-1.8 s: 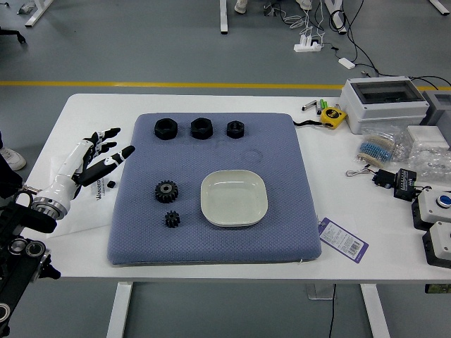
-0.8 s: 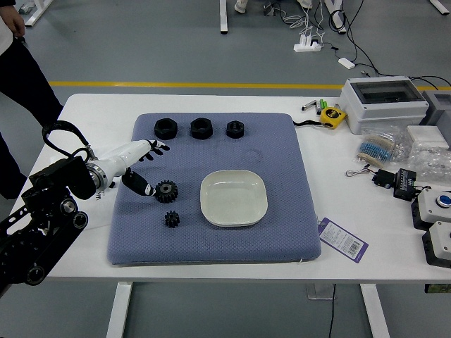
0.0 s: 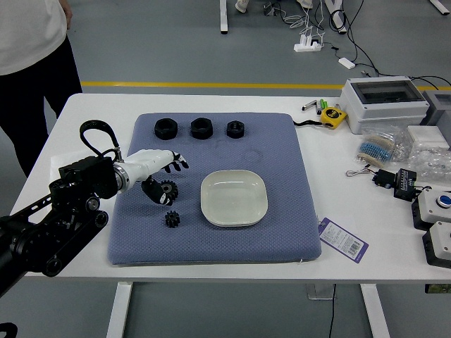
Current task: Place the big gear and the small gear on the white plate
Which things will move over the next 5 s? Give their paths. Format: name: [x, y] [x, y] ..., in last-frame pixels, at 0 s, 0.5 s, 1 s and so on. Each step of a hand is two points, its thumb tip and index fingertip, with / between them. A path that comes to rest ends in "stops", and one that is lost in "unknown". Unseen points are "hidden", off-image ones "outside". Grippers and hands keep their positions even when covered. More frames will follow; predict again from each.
big black gear: [166, 192] [166, 192] [166, 192] [167, 189] [171, 177] [188, 170] [221, 177] [235, 187] [232, 188] [230, 193] [230, 197]
white and black robot hand: [171, 204]/[187, 167] [169, 207]/[185, 175] [169, 209]/[181, 182] [173, 204]/[179, 184] [177, 191]/[182, 173] [194, 185]/[201, 166] [225, 193]/[235, 174] [238, 203]/[249, 185] [235, 204]/[246, 187] [234, 209]/[243, 188] [234, 202]/[243, 177]

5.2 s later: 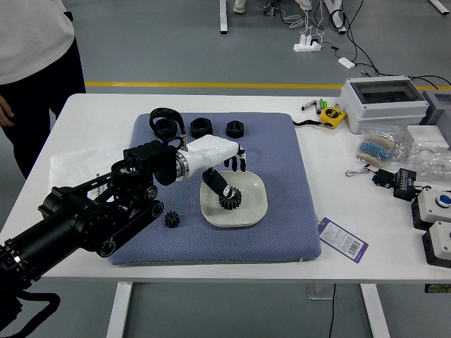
small black gear: [172, 219] [172, 219] [172, 219] [172, 219] [172, 219] [172, 219] [172, 219] [171, 219] [170, 214] [171, 209] [187, 201]
white and black robot hand: [233, 196]/[243, 170] [204, 199]/[210, 170] [182, 215]/[191, 188] [170, 225]/[187, 203] [169, 230]/[186, 212] [171, 227]/[187, 214] [171, 227]/[183, 216] [169, 227]/[179, 217] [168, 222]/[177, 213] [169, 217]/[178, 208] [184, 209]/[193, 200]

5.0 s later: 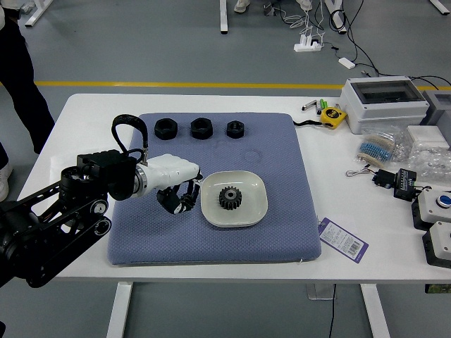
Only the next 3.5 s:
small black gear: [187, 201] [220, 199] [223, 208] [224, 212] stops
white and black robot hand: [184, 209]/[193, 200] [217, 206]/[226, 196] [232, 211]/[239, 186] [233, 181]/[233, 145] [193, 132]/[183, 102] [121, 128]/[127, 104] [87, 137]/[99, 115] [85, 150]/[101, 127]

